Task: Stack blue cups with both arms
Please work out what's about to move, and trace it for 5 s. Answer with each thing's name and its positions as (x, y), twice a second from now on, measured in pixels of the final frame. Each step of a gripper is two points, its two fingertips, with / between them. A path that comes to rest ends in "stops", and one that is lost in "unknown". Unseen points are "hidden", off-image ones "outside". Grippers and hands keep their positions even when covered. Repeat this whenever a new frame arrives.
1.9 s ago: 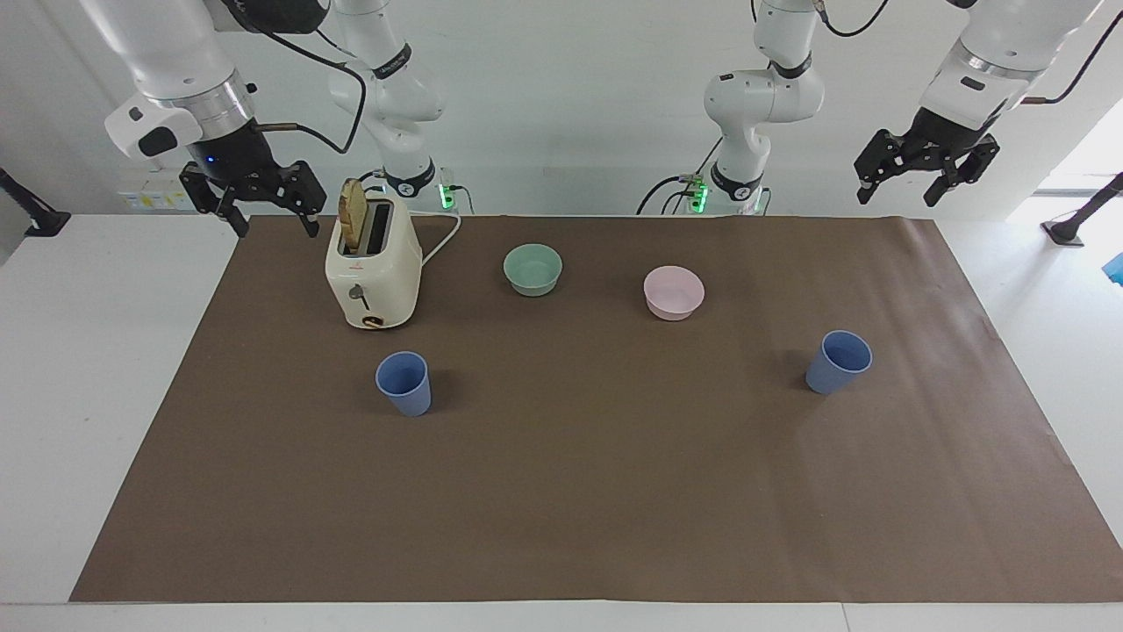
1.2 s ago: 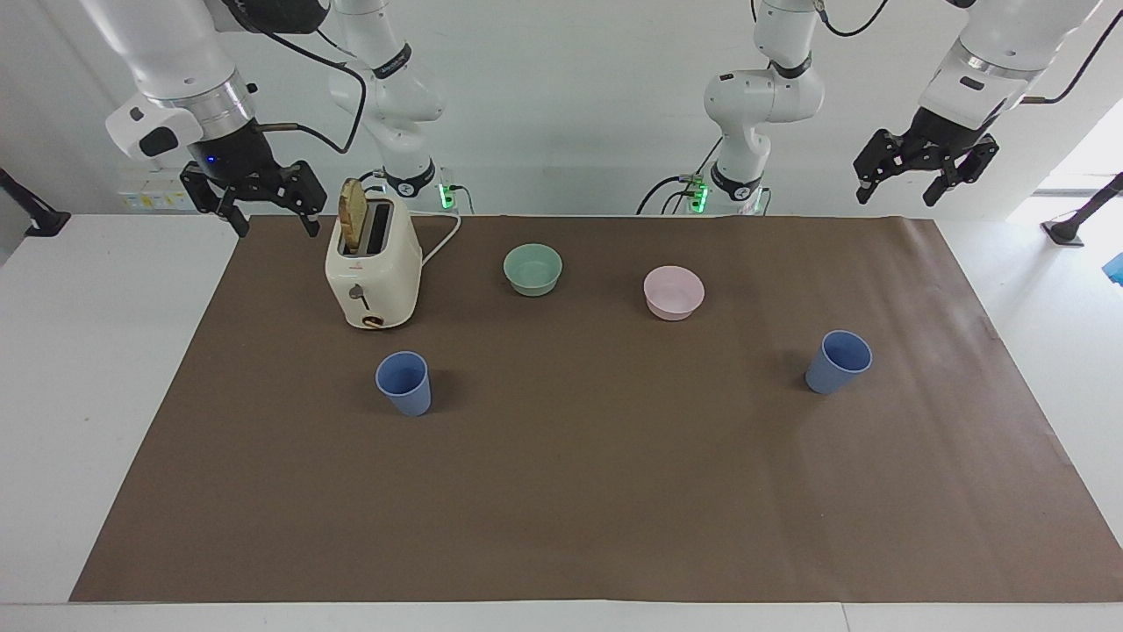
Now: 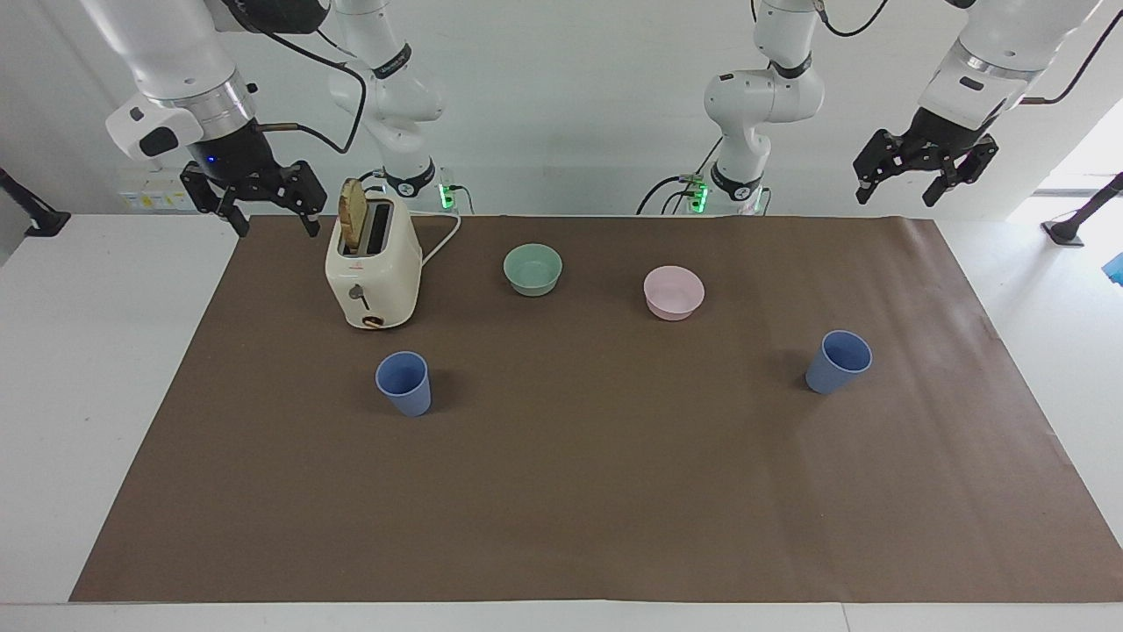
blue cup: (839, 362) (839, 362) (839, 362) (839, 362) (839, 362) (844, 351) (813, 340) (707, 348) (628, 369) (610, 369) (609, 367)
robot's left gripper: (865, 199)/(928, 201) (872, 211)/(932, 209) (869, 286)/(920, 279) (862, 342)/(905, 330) (850, 351)/(880, 342) (866, 350)/(868, 349) (855, 324)/(857, 323) (717, 329)/(720, 328) (641, 363)/(643, 362) (628, 361)/(630, 360) (624, 365)/(651, 355)

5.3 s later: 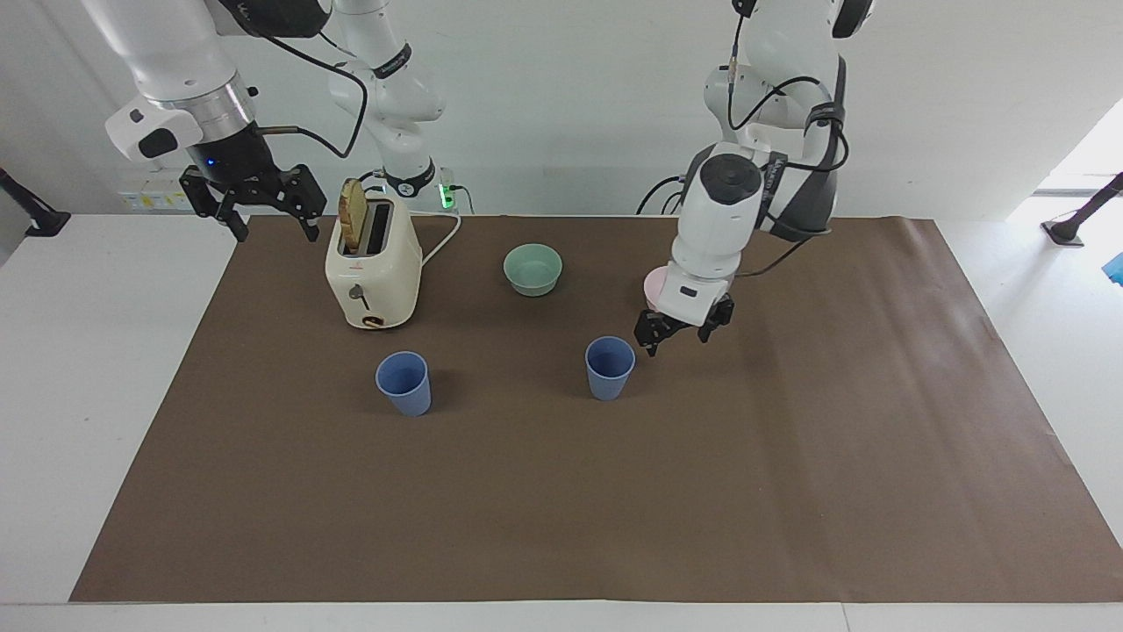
blue cup: (404, 383) (404, 383) (404, 383) (404, 383) (404, 383) (404, 381) (425, 367) (468, 351) (548, 331) (609, 316) (616, 326)
robot's left gripper: (651, 355)/(699, 342) (758, 322)/(812, 316) (808, 290)/(866, 289) (832, 250)/(892, 250) (845, 199)/(907, 201) stops
robot's right gripper: (244, 238)/(310, 239) (286, 301)/(347, 299) (328, 369)/(382, 365) (351, 378)/(403, 373) (357, 376)/(403, 372) (378, 380)/(383, 380) (384, 375)/(386, 375) (467, 337)/(470, 337) (553, 316)/(556, 316) (581, 311)/(584, 311) (589, 324)/(591, 324)

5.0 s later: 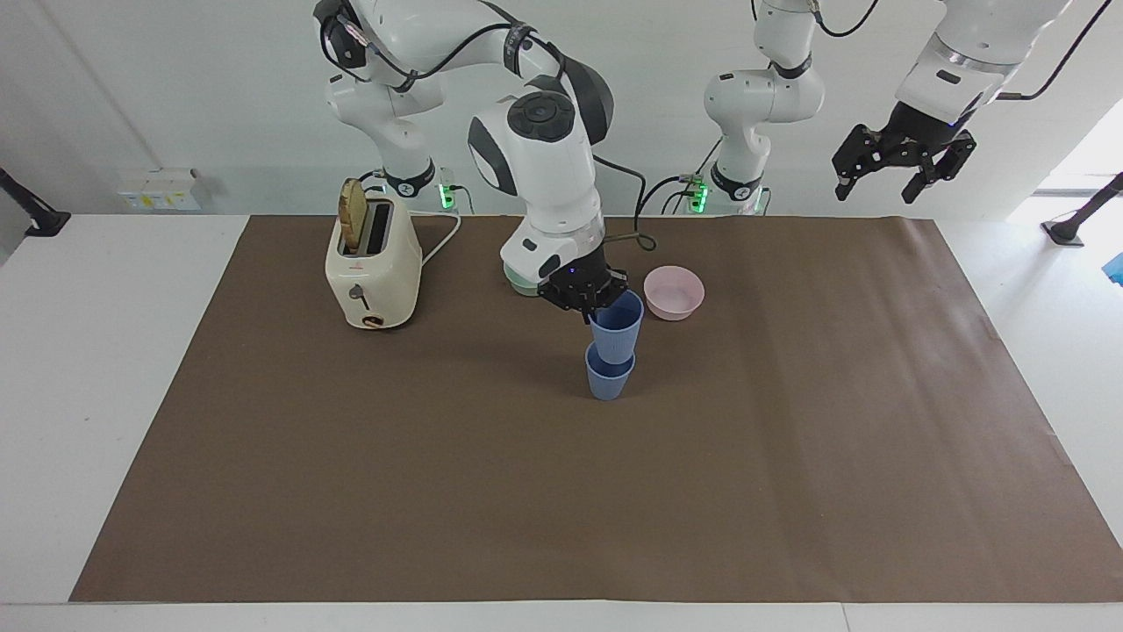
blue cup: (616, 327) (616, 332) (615, 333) (612, 340) (610, 348) (609, 354) stops
robot's right gripper: (589, 324)/(591, 324) (589, 327)/(591, 327) (586, 330)/(589, 330) (584, 338)/(587, 338) (582, 343)/(585, 343) (579, 345)/(588, 345) (575, 345)/(591, 345) (517, 340)/(570, 341) (414, 317)/(474, 317) (309, 287)/(374, 286) (271, 243)/(339, 244)

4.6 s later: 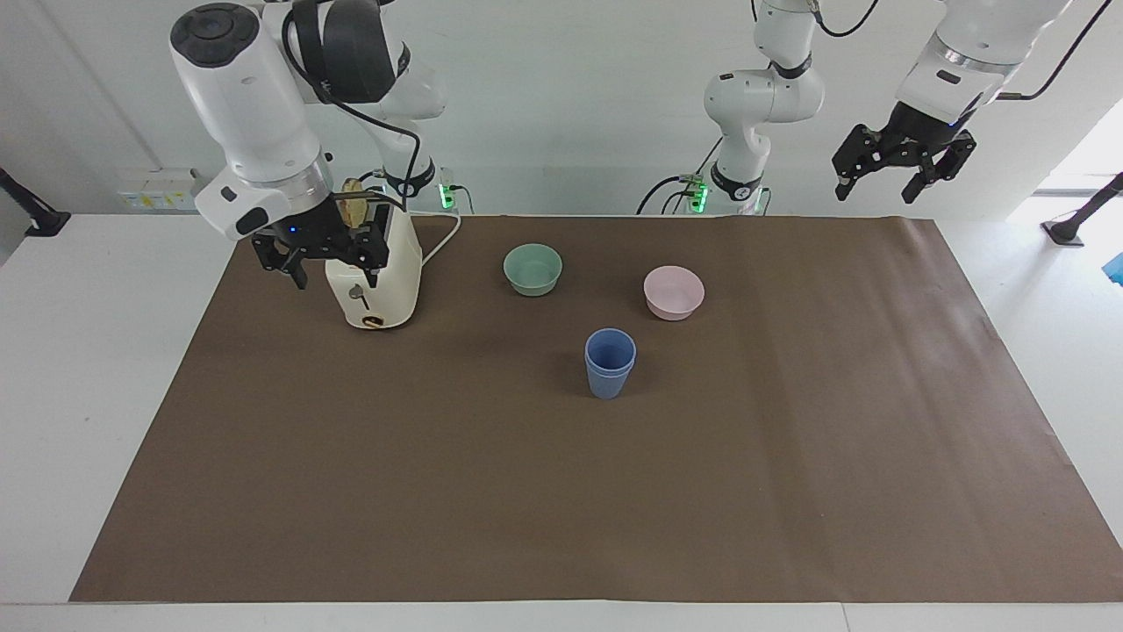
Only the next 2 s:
robot's right gripper: (299, 282)/(364, 281) (271, 237)/(339, 238) (267, 234)/(336, 235) (242, 234)/(309, 238) (241, 233)/(308, 237)

